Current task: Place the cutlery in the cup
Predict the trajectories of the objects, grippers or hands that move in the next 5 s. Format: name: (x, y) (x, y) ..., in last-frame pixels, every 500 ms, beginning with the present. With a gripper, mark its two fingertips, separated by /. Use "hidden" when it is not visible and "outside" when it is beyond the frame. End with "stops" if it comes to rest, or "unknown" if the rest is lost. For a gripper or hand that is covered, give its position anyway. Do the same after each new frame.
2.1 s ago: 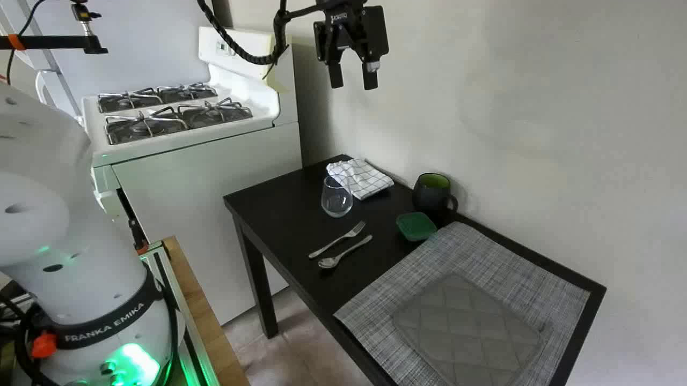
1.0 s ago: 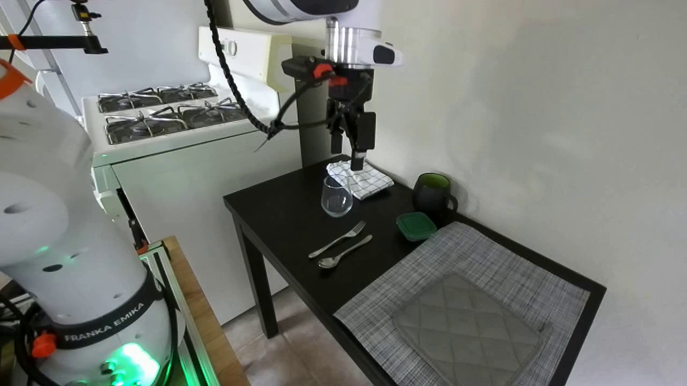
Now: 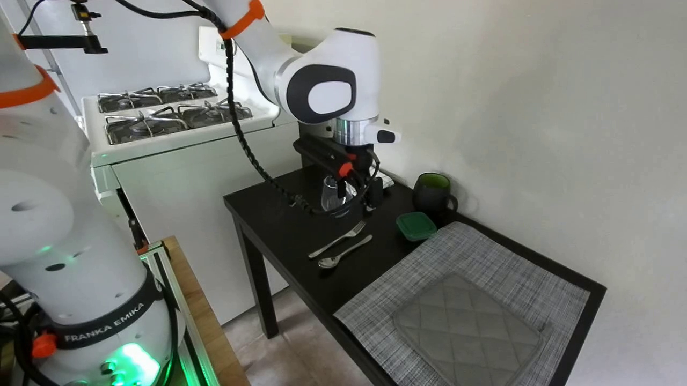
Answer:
silver spoon: (343, 253) (343, 253) (343, 253) (344, 253) (344, 254) (345, 254) (346, 253) (353, 240) (357, 231) (356, 235) (353, 244)
gripper: (367, 216)/(343, 198) (372, 225)/(348, 208) (375, 244)/(352, 226) (377, 248)/(353, 231) (374, 250)/(356, 237) (369, 246)/(365, 243) (368, 245)/(365, 242) (373, 226)/(369, 223) (379, 210)/(375, 207) (377, 218)/(373, 215) (375, 244)/(371, 241)

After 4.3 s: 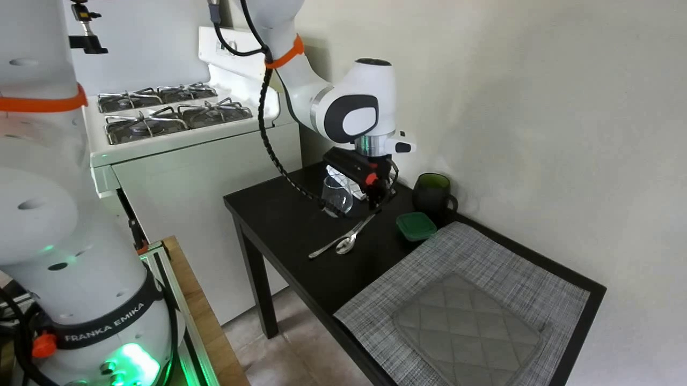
silver spoon: (357, 231) (355, 240) (352, 250) (349, 258) (350, 258) (350, 258) (353, 249) (359, 227) (353, 190) (347, 155) (338, 148)
gripper: (377, 212)/(374, 210) (377, 232)/(373, 229) (373, 250)/(369, 247) (377, 254)/(364, 243) (376, 261)/(353, 244) (363, 260)/(353, 252) (358, 256)/(356, 254) (368, 226)/(366, 225) (369, 182)/(367, 181) (352, 153)/(350, 152) (343, 143)/(341, 142)

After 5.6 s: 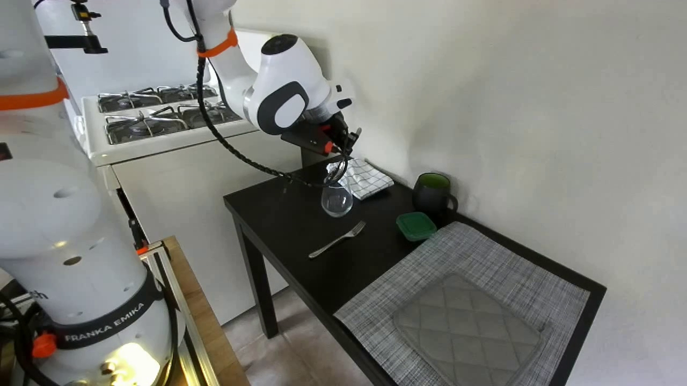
silver spoon: (342, 158) (347, 166) (346, 171) (345, 177) (344, 184) (340, 188) stops
gripper: (348, 152)/(346, 151) (352, 160)/(350, 160) (352, 167)/(350, 166) (348, 176)/(346, 175) (349, 178)/(347, 178) (350, 179)/(345, 177) (354, 181)/(336, 172) (354, 167)/(330, 157) (358, 164)/(333, 156) (361, 176)/(336, 167) (364, 185)/(340, 174)

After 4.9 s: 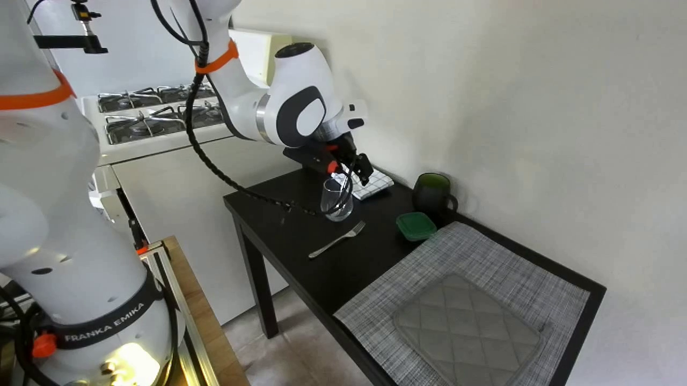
gripper: (365, 182)/(340, 171) (378, 180)/(355, 166) (407, 196)/(377, 179) (378, 211)/(349, 194) (362, 225)/(334, 210) (363, 234)/(335, 220) (357, 238)/(336, 226) (356, 239)/(331, 224) (348, 240)/(336, 233) stops

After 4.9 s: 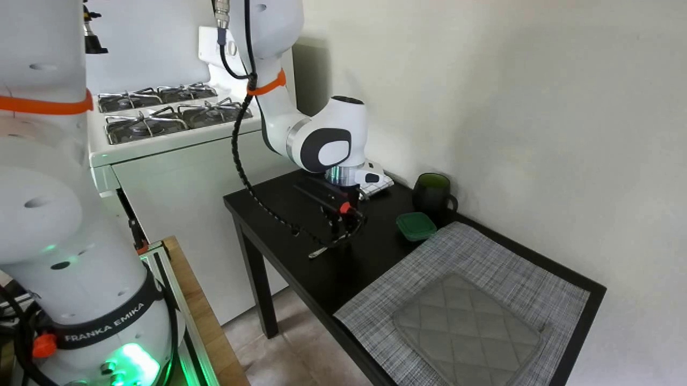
silver fork: (338, 240) (342, 239) (347, 226) (351, 213) (349, 188) (345, 160) (343, 151) (345, 156) (349, 163) (353, 167) (353, 170)
gripper: (348, 242)/(335, 233) (348, 236)/(346, 235) (351, 230)/(349, 229) (358, 209)/(356, 209) (354, 176)/(352, 174) (348, 150)/(346, 149) (346, 147)/(345, 146) (345, 150)/(343, 149) (350, 159)/(349, 158) stops

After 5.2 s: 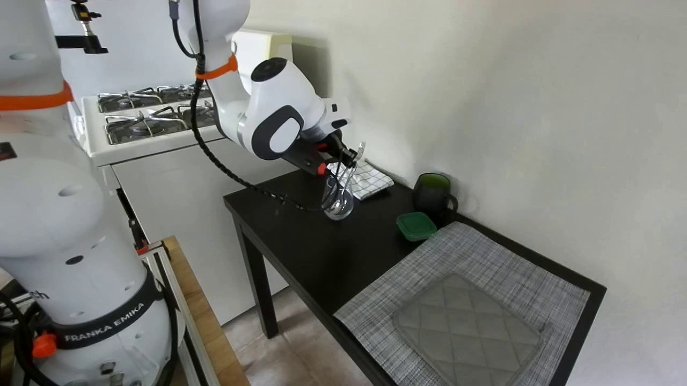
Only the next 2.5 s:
silver fork: (352, 172) (351, 174) (349, 175) (347, 180) (345, 185) (343, 189)
gripper: (350, 165)/(348, 164) (349, 167)/(347, 167) (347, 168)/(345, 167) (348, 171)/(337, 165) (350, 164)/(328, 153) (349, 149)/(325, 140)

